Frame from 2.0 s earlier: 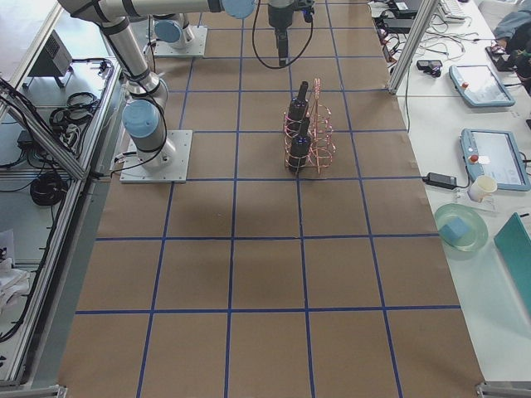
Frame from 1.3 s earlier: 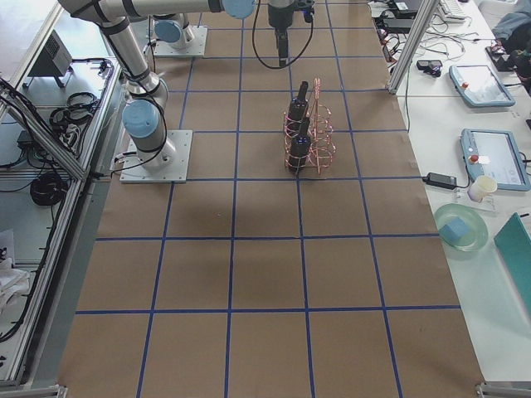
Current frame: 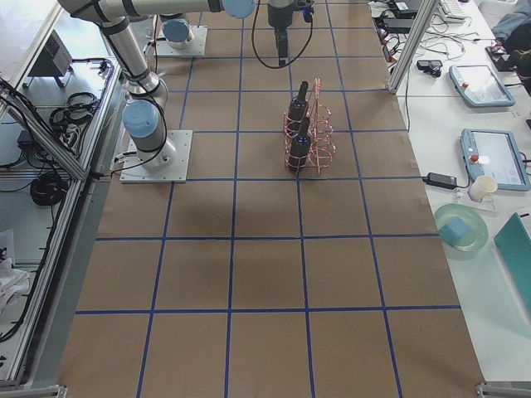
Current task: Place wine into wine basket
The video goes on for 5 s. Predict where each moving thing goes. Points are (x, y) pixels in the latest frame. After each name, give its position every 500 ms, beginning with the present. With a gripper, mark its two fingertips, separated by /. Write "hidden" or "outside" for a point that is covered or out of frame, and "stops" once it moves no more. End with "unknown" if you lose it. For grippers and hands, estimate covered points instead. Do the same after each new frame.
dark wine bottle: hidden hidden hidden hidden hidden hidden hidden hidden hidden (289, 13) (275, 24)
robot's left gripper: outside outside outside outside outside outside outside outside outside outside (266, 4)/(266, 7)

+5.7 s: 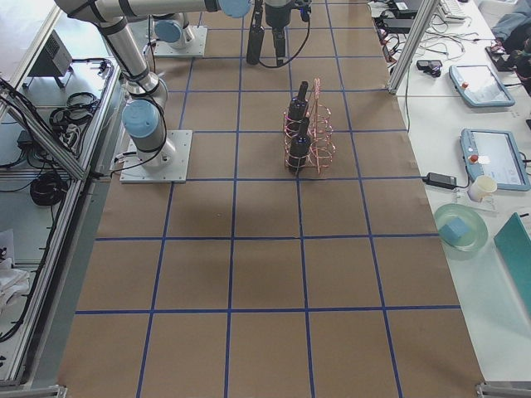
robot's left gripper: (252, 13)/(252, 16) (251, 14)/(250, 18) (253, 9)/(253, 16) outside outside outside stops
robot's right gripper: (277, 49)/(279, 65) (275, 50)/(278, 67) (275, 50)/(278, 66) (275, 48)/(277, 65) (266, 33)/(266, 48) (253, 15)/(251, 29) outside/(239, 11) outside/(237, 10) (243, 7)/(239, 19) (243, 12)/(239, 24) (243, 13)/(240, 23)

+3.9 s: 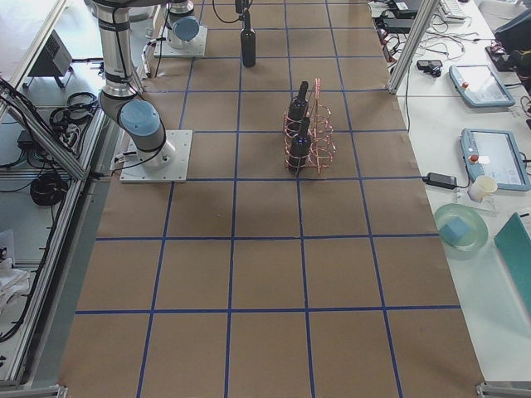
dark wine bottle: (248, 45) (248, 45) (248, 45) (248, 45) (249, 42) (250, 38) (257, 41) (265, 53) (273, 73) (281, 89) (293, 96)
robot's right gripper: (243, 5)/(239, 17) (243, 12)/(239, 24) (243, 13)/(240, 23) (243, 16)/(241, 23) (243, 17)/(241, 21) (244, 12)/(242, 17) (251, 14)/(250, 18) (260, 19)/(260, 24) (270, 41)/(272, 46) (281, 60)/(283, 66) (294, 67)/(296, 73)

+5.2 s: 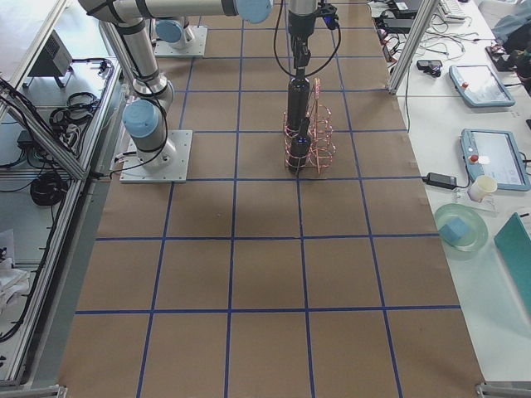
dark wine bottle: (297, 99) (299, 104) (300, 108) (301, 110) (302, 113) (302, 116) (301, 121) (300, 126) stops
robot's right gripper: (296, 69)/(298, 75) (298, 79)/(300, 85) (299, 79)/(301, 86) (300, 81)/(302, 88) (301, 83)/(303, 89) (300, 86)/(302, 93) (300, 95)/(302, 101) (300, 102)/(302, 108) (298, 105)/(299, 112) (297, 85)/(301, 103) (282, 42)/(282, 58)

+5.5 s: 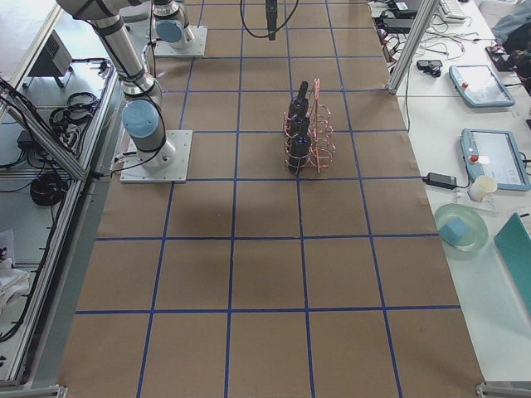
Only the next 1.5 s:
robot's right gripper: (271, 25)/(272, 41) (281, 28)/(281, 45) (287, 32)/(288, 49) (287, 34)/(288, 50)

